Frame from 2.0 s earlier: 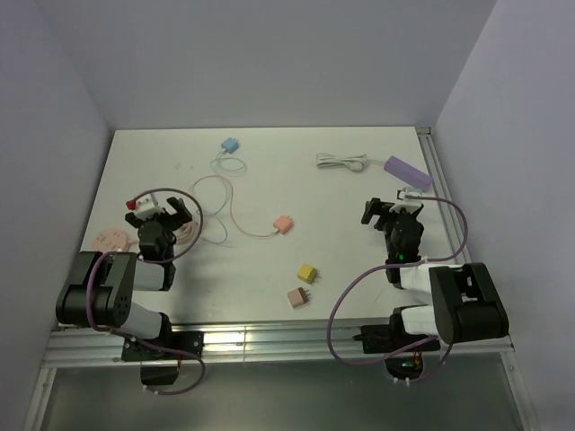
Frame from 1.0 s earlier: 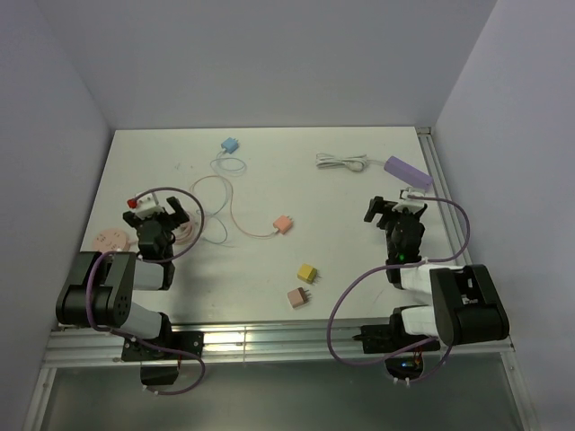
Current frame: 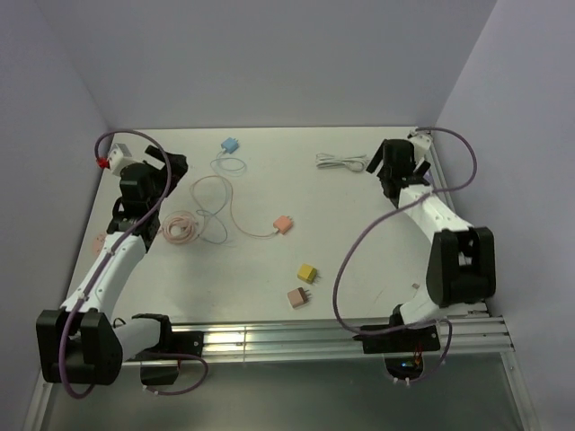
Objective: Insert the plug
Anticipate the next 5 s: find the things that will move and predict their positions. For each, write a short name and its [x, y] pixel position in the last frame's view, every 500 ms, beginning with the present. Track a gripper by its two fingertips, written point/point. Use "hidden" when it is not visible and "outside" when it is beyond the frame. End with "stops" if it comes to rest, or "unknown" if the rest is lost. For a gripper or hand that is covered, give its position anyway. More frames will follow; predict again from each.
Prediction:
purple power strip: hidden hidden [408, 172] [408, 172] [408, 161] [378, 169] [370, 189] [374, 200] stops
bundled white power cord: [341, 162] [341, 162] [341, 162] [341, 162] [339, 164] [314, 172] [311, 187] stops
robot's left gripper: [164, 179]/[182, 157] [210, 182]/[227, 168] [230, 187]/[248, 176] [241, 185]/[259, 175] [247, 189]/[265, 180] [265, 194]/[280, 188] [283, 208]/[296, 203] [288, 210]/[301, 205] [282, 211]/[297, 207] [279, 217]/[296, 213] [290, 224]/[307, 220]
robot's right gripper: [380, 165]/[405, 180] [397, 149]/[411, 169] [402, 152]/[405, 175] [402, 160]/[402, 181] [397, 157]/[397, 166] [368, 165]/[371, 173] [360, 190]/[364, 198] [359, 205]/[368, 217] [374, 201]/[394, 223] [422, 252]/[420, 284] [426, 266]/[418, 296]

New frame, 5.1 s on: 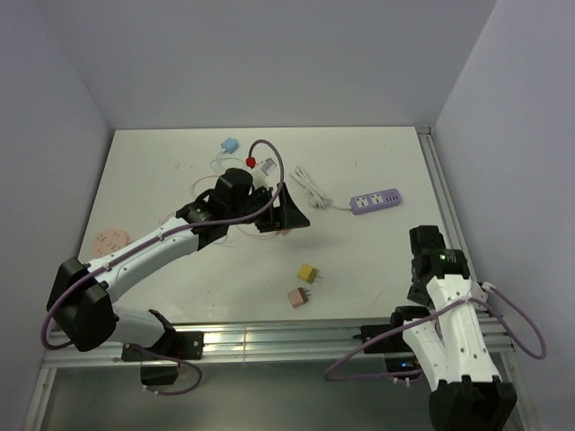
white plug adapter: hidden [423, 294] [423, 294] [413, 283] [387, 254] [361, 226] [347, 221] [337, 223] [326, 224] [316, 225] [302, 245]
robot's left gripper: [290, 226]/[308, 223] [292, 220]/[311, 218] [294, 222]/[312, 220] [297, 221]/[314, 219] [296, 220]/[314, 219] [290, 223]/[303, 221] [302, 221]/[317, 222] [307, 219]/[327, 221] [317, 219]/[331, 220] [313, 227]/[318, 228] [301, 251]/[301, 255]
robot's right gripper: [431, 266]/[422, 295] [441, 278]/[430, 307] [439, 284]/[430, 310] [435, 290]/[430, 307] [436, 258]/[436, 277] [367, 206]/[381, 219] [330, 208]/[342, 219] [333, 208]/[343, 222] [326, 208]/[336, 222] [318, 204]/[339, 213] [306, 249]/[316, 238]

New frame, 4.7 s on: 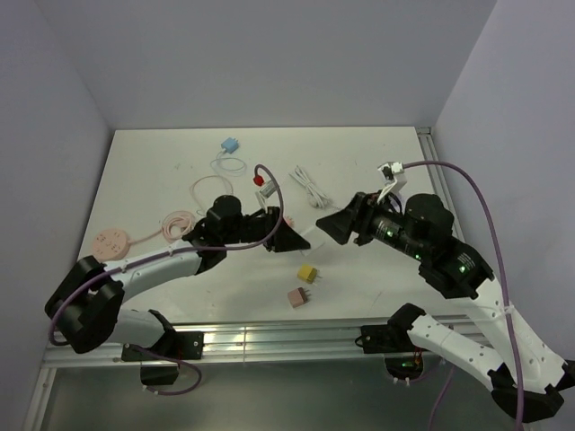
white plug adapter: [309, 239] [296, 251] [296, 251] [314, 217] hidden hidden [377, 191] stops
robot's left gripper: [306, 243]/[309, 245] [294, 255]/[293, 261] [294, 260]/[292, 266] [278, 234]/[292, 244] [244, 224]/[266, 227] [248, 231]/[271, 234] [249, 231]/[272, 234] [252, 233]/[276, 235] stops
robot's right gripper: [316, 221]/[333, 218] [305, 264]/[311, 253] [298, 265]/[299, 256] [298, 240]/[304, 235] [356, 192]/[367, 192] [370, 192]/[381, 191] [372, 189]/[381, 187] [379, 195]/[388, 192] [375, 197]/[384, 195] [375, 194]/[384, 192] [366, 191]/[392, 186]

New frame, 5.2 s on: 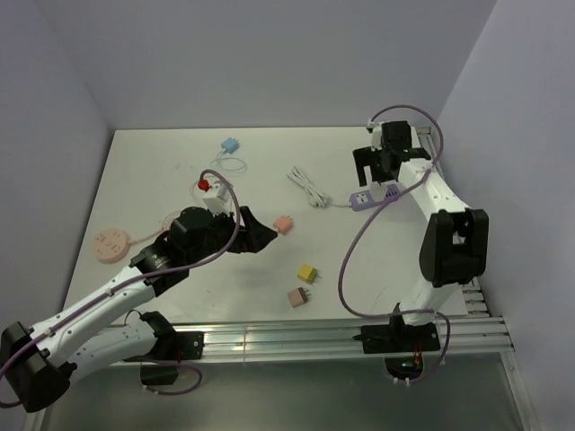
salmon charger with pink cable: [283, 224] [283, 224] [283, 225] [284, 225] [282, 225] hidden [344, 8] hidden hidden hidden hidden
robot's left gripper: [252, 231]/[275, 232] [241, 229]/[264, 229] [232, 227]/[255, 227] [231, 228]/[253, 228] [230, 230]/[252, 230] [225, 230]/[247, 230] [225, 230]/[248, 230] [219, 229]/[242, 226] [230, 227]/[257, 221] [235, 196]/[257, 185] [224, 207]/[245, 195]
robot's right gripper: [361, 181]/[388, 175] [288, 188]/[317, 190] [276, 212]/[299, 226] [278, 213]/[296, 229] [277, 221]/[286, 229] [285, 153]/[298, 161] [345, 7]/[365, 14] outside outside outside outside

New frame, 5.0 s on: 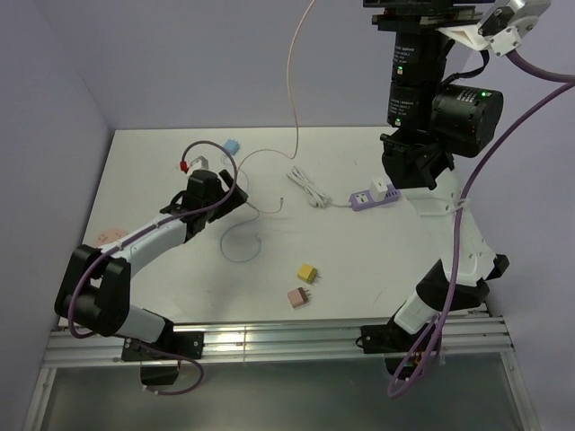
salmon charger with pink cable: hidden hidden hidden hidden hidden hidden hidden [378, 51] [355, 103] [309, 166] [291, 207]
blue charger with cable: [231, 146] [231, 146] [231, 146] [230, 146] [221, 148] [187, 163] [184, 163] [184, 163] [184, 163] hidden hidden
robot's left gripper: [223, 208]/[245, 195] [221, 215]/[242, 204] [221, 209]/[237, 189] [240, 204]/[240, 204] [146, 174]/[146, 174] [105, 194]/[105, 194] [113, 196]/[116, 190] [152, 176]/[169, 153] [151, 165]/[171, 146] [201, 162]/[212, 163] [241, 176]/[246, 183]
robot's right gripper: outside outside outside outside outside outside outside [395, 19]/[420, 18] [347, 101]/[365, 94] [298, 167]/[311, 161] [285, 209]/[292, 200]

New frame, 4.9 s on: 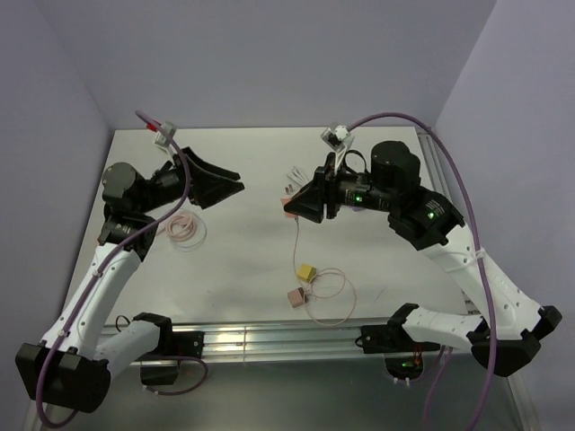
salmon charger with pink cable: [291, 206] [287, 216] [285, 220] [285, 221] [285, 223] [288, 222] [294, 220] [289, 218] [286, 214] [287, 204] [286, 198]
robot's left gripper: [238, 176]/[243, 184] [268, 198]/[272, 193] [284, 212]/[285, 204] [288, 217]/[289, 211] [288, 219]/[290, 213] [290, 217]/[290, 214] [294, 214]/[294, 211] [286, 213]/[285, 208] [286, 211]/[285, 207] [283, 198]/[284, 195] [282, 191]/[283, 189]
robot's right gripper: [285, 205]/[293, 195] [280, 218]/[287, 208] [279, 221]/[287, 211] [279, 224]/[287, 214] [278, 223]/[287, 213] [281, 225]/[291, 214] [278, 222]/[297, 203] [292, 230]/[310, 211] [290, 217]/[310, 204] [294, 210]/[305, 211] [293, 216]/[301, 219]

